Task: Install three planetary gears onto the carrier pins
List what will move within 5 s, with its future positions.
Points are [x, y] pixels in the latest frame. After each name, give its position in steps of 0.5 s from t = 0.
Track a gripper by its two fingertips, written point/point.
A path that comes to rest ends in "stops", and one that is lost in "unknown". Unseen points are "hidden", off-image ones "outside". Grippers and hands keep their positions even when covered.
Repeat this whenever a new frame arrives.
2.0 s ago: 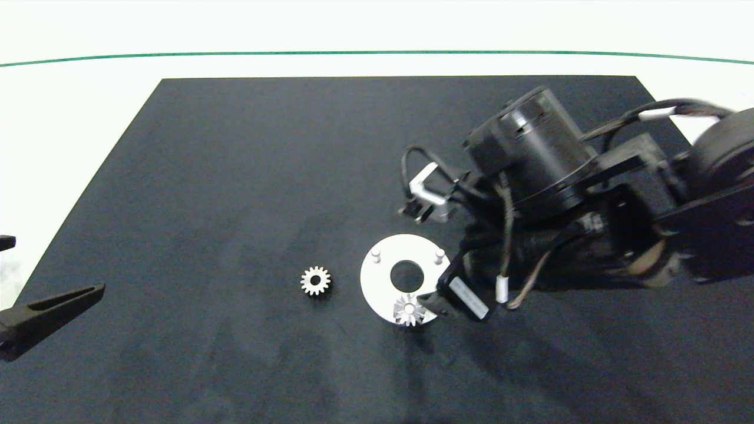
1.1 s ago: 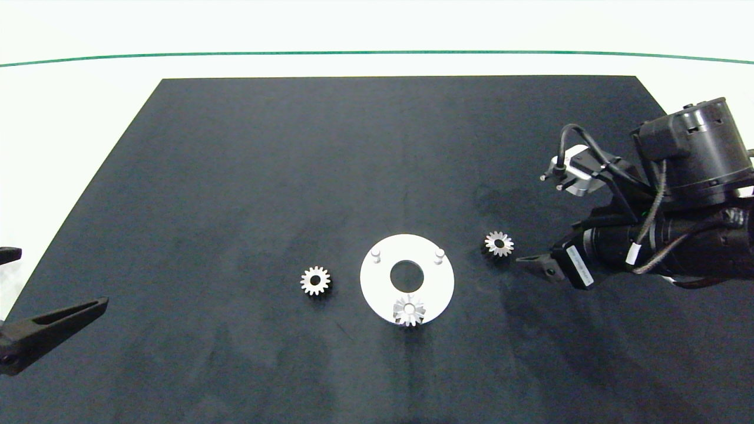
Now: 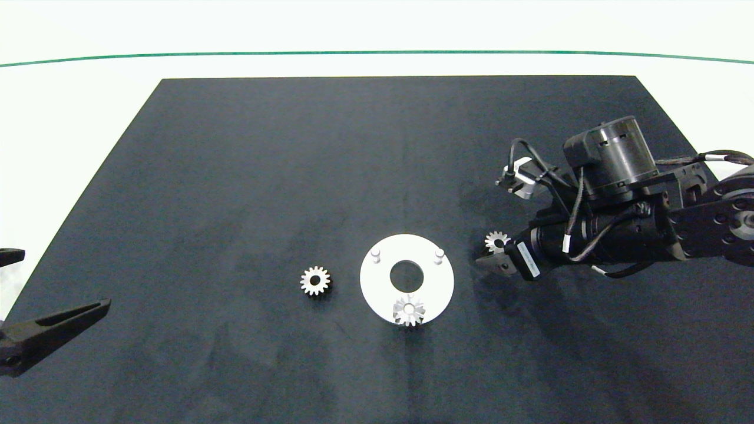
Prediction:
robot's right gripper: [479, 258]/[524, 229] [480, 252]/[517, 229] [482, 249]/[512, 231] [484, 249]/[506, 236] [488, 248]/[504, 238] [492, 247]/[501, 241] [496, 246]/[499, 244] [501, 246]/[504, 244] [500, 229]/[503, 227] [479, 248]/[526, 216] [483, 249]/[529, 217]

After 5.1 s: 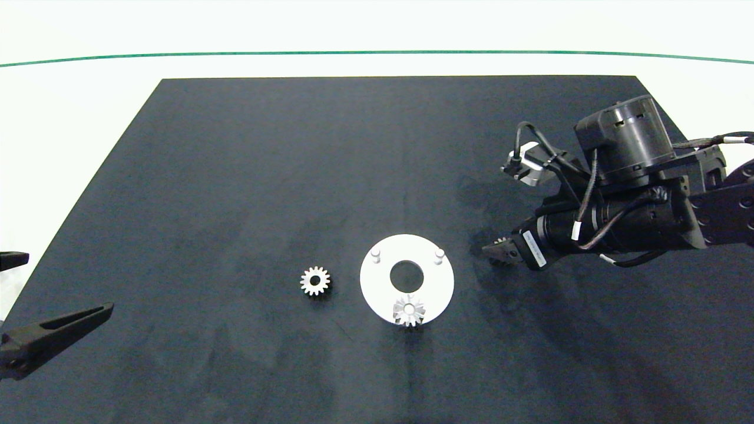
robot's right gripper: [482, 250]/[528, 219] [478, 261]/[521, 231] [482, 262]/[518, 236] [487, 260]/[516, 240] [494, 256]/[516, 240] [496, 255]/[511, 245] [500, 253]/[508, 248] [503, 251]/[505, 250] stops

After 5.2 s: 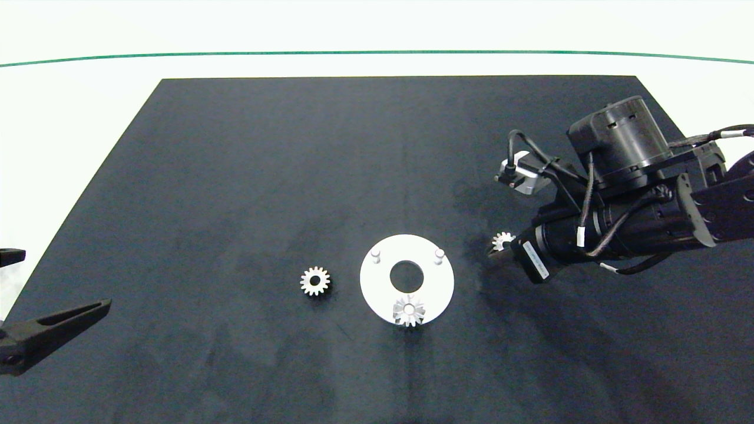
small silver gear: [504, 245] [492, 224] [461, 230] [444, 243] [443, 246] [442, 247] [440, 248] [438, 250] stops
robot's left gripper: [13, 255]/[104, 301] [13, 255]/[104, 301] [11, 253]/[102, 300] [13, 254]/[104, 300] [14, 254]/[105, 301] [15, 255]/[105, 301] [14, 254]/[105, 301] [13, 254]/[104, 300] [14, 254]/[104, 300] [15, 254]/[105, 301] [39, 266]/[123, 311]
robot's right gripper: [501, 245]/[501, 245] [498, 219]/[498, 219] [448, 235]/[448, 235] [444, 243]/[444, 243] [442, 246]/[442, 246] [441, 244]/[441, 244] [438, 245]/[438, 245] [416, 268]/[456, 225] [415, 268]/[456, 225] [447, 235]/[494, 193] [556, 263]/[613, 233]

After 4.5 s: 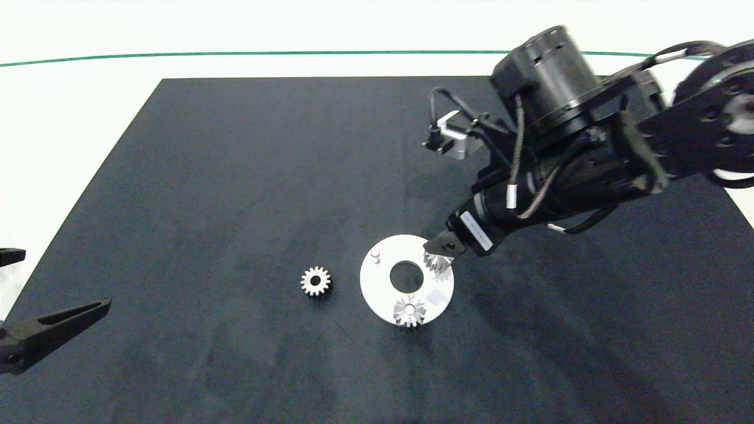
robot's left gripper: [14, 254]/[105, 300] [38, 266]/[122, 311] [56, 271]/[136, 313] [112, 283]/[179, 324] [158, 292]/[223, 340] [220, 272]/[279, 316] [258, 270]/[317, 311] [291, 267]/[347, 304] [281, 263]/[335, 298] [280, 262]/[331, 293] [288, 268]/[330, 294]
robot's right gripper: [438, 237]/[485, 194] [553, 261]/[609, 230] [606, 273]/[668, 237] [611, 261]/[673, 223] [612, 263]/[674, 226] [621, 267]/[684, 228] [625, 266]/[688, 226] [623, 268]/[686, 228] [625, 272]/[687, 231] stops

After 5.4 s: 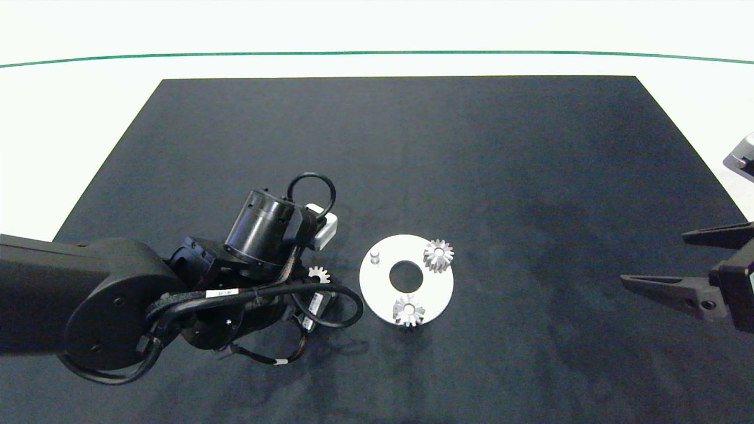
robot's left gripper: [291, 270]/[326, 292] [297, 274]/[324, 291] [302, 277]/[320, 289] [306, 280]/[316, 286] [311, 283]/[314, 285] [313, 285]/[313, 285] [313, 284]/[313, 284] [295, 289]/[295, 289] [293, 280]/[293, 280] [259, 255]/[318, 292] [261, 268]/[321, 302]
robot's right gripper: [623, 275]/[684, 234] [621, 276]/[682, 234] [620, 277]/[681, 235] [618, 280]/[678, 238] [616, 282]/[676, 239] [615, 291]/[673, 247] [615, 291]/[673, 246] [619, 299]/[672, 250] [626, 299]/[678, 248] [622, 301]/[674, 250] [618, 302]/[670, 252]

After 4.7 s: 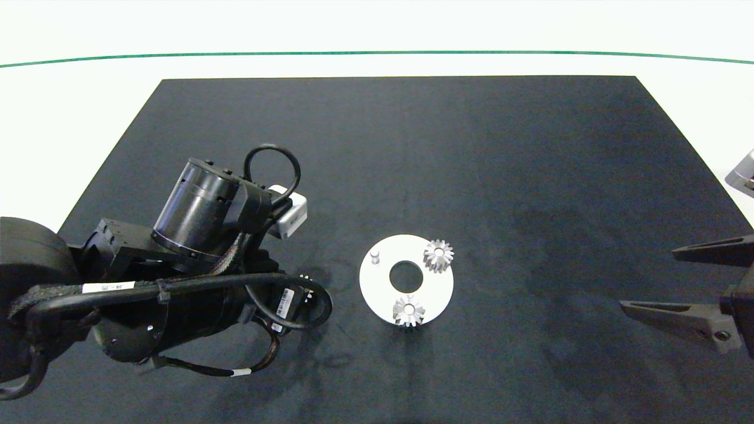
robot's left gripper: [258, 260]/[319, 294] [272, 269]/[330, 303] [274, 273]/[328, 308] [278, 278]/[323, 306] [282, 280]/[319, 303] [285, 281]/[314, 299] [289, 284]/[309, 296] [294, 286]/[305, 293] [298, 288]/[301, 291] stops

